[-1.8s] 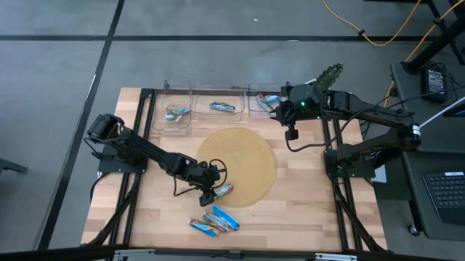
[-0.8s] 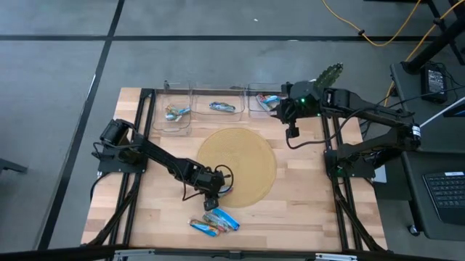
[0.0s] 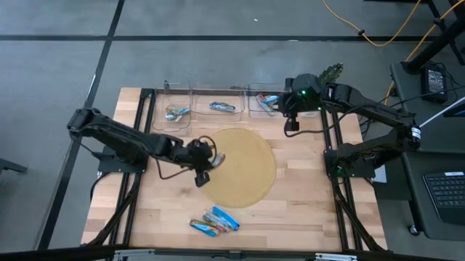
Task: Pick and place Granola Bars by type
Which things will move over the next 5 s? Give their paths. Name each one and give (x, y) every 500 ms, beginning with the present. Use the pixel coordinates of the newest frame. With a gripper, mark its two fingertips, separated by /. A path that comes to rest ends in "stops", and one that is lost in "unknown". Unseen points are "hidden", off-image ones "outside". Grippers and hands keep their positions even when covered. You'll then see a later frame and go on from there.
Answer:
light blue and red granola bar: (214, 162) (212, 142) (210, 122) (212, 107) (218, 100) (225, 94) stops
robot's left gripper: (213, 166)/(213, 166) (212, 143)/(212, 143) (208, 119)/(208, 119) (210, 105)/(210, 106) (218, 99)/(218, 100) (223, 98)/(223, 98) (223, 98)/(223, 99) (223, 98)/(223, 98) (223, 98)/(223, 98) (223, 97)/(224, 99) (202, 88)/(205, 97)
robot's right gripper: (273, 110)/(273, 105) (270, 114)/(270, 110) (262, 109)/(262, 105) (259, 99)/(260, 93) (256, 93)/(257, 83) (246, 92)/(246, 81) (236, 91)/(234, 80) (230, 95)/(227, 81) (229, 92)/(228, 84) stops

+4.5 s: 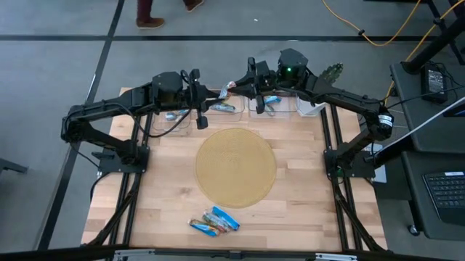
light blue and red granola bar: (226, 92) (225, 94) (244, 93) (264, 92) (278, 94) (285, 97) (286, 95) (283, 97) (279, 100) (276, 104) (275, 105)
robot's left gripper: (223, 97)/(224, 99) (202, 88)/(205, 97) (198, 88)/(201, 97) (198, 89)/(201, 98) (198, 89)/(201, 98) (198, 91)/(201, 100) (200, 93)/(203, 101) stops
robot's right gripper: (228, 89)/(228, 87) (229, 89)/(228, 87) (233, 90)/(233, 88) (263, 85)/(263, 84) (277, 88)/(277, 87) (283, 90)/(283, 89) (283, 84)/(283, 83) (280, 89)/(281, 87) (278, 93)/(279, 91) (276, 98)/(276, 96) (274, 97)/(276, 92)

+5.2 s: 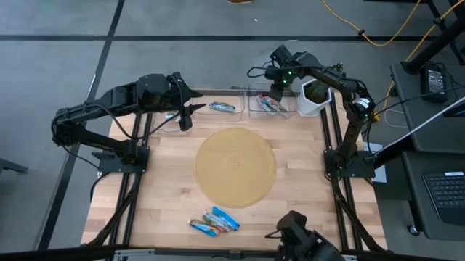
bright blue granola bar: (225, 217) (225, 217) (225, 217) (225, 217) (225, 217) (225, 217) (225, 217) (225, 217) (226, 217) (228, 210) (230, 185)
robot's left gripper: (203, 97)/(205, 104) (203, 131)/(202, 139) (202, 161)/(199, 168) (218, 181)/(216, 189) (218, 195)/(216, 202) (215, 200)/(212, 208) (217, 199)/(215, 209) (219, 204)/(217, 215) (218, 206)/(216, 216) (218, 213)/(218, 214) (228, 196)/(228, 197)
robot's right gripper: (271, 92)/(273, 88) (258, 94)/(259, 88) (261, 118)/(261, 111) (260, 126)/(259, 118) stops

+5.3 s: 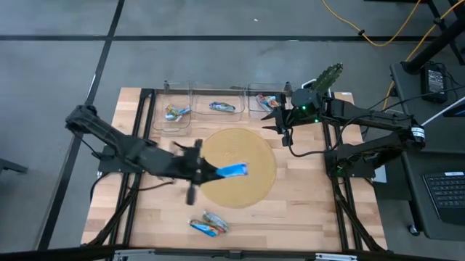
bright blue granola bar: (231, 170) (209, 166) (213, 155) (213, 132) (204, 108) (200, 98) (196, 88) (203, 89) (214, 93) (218, 99) (218, 104)
robot's left gripper: (225, 174)/(225, 175) (210, 166)/(209, 167) (212, 156)/(212, 158) (214, 135)/(214, 136) (189, 112)/(190, 113) (173, 102)/(174, 103) (183, 94)/(184, 95) (197, 86)/(197, 87) (206, 98)/(206, 98) (209, 103)/(209, 104) (211, 106)/(211, 107)
robot's right gripper: (262, 127)/(261, 120) (263, 128)/(262, 121) (262, 127)/(261, 120) (259, 126)/(258, 118) (257, 123)/(257, 116) (257, 119)/(257, 112) (255, 116)/(256, 109) (254, 106)/(255, 99) (256, 102)/(258, 95) (258, 98)/(260, 91) (258, 98)/(260, 91)

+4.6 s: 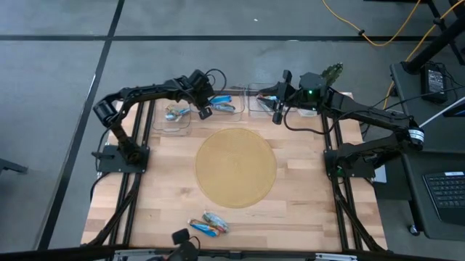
bright blue granola bar: (219, 100) (218, 105) (217, 109) stops
silvery blue granola bar: (216, 221) (216, 221) (216, 221) (216, 221) (216, 221) (216, 221) (216, 221) (216, 221) (216, 221) (216, 219) (215, 206)
robot's left gripper: (210, 104)/(210, 104) (211, 106)/(211, 107) (212, 100)/(214, 105) (219, 91)/(220, 100) (195, 140)/(192, 147) (198, 165)/(195, 171) (207, 185)/(205, 191) (208, 205)/(206, 210) (211, 207)/(207, 218) (210, 211)/(206, 221) (209, 213)/(208, 217)
robot's right gripper: (258, 98)/(260, 91) (258, 98)/(260, 91) (258, 99)/(260, 92) (259, 100)/(260, 93) (259, 100)/(260, 93) (259, 100)/(260, 93) (262, 107)/(263, 100) stops

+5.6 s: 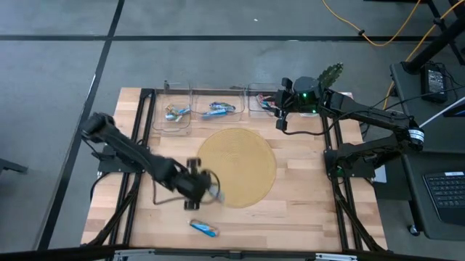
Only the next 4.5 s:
silvery blue granola bar: (214, 191) (213, 139) (211, 116) (213, 111) (215, 105) (217, 100) (237, 88) (256, 76) (268, 72) (279, 70)
robot's left gripper: (205, 187)/(205, 187) (204, 136)/(204, 136) (202, 111)/(202, 111) (202, 95)/(202, 96) (205, 95)/(205, 96) (208, 99)/(208, 99) (204, 100)/(205, 104) (189, 83)/(193, 91) (191, 79)/(196, 86) (199, 80)/(204, 86)
robot's right gripper: (262, 107)/(263, 101) (258, 110)/(258, 103) (238, 116)/(238, 99) (219, 116)/(221, 97) (215, 110)/(219, 92) (216, 105)/(218, 96) (217, 102)/(217, 100) (253, 79)/(254, 77) (271, 83)/(272, 81) (283, 66)/(284, 64)

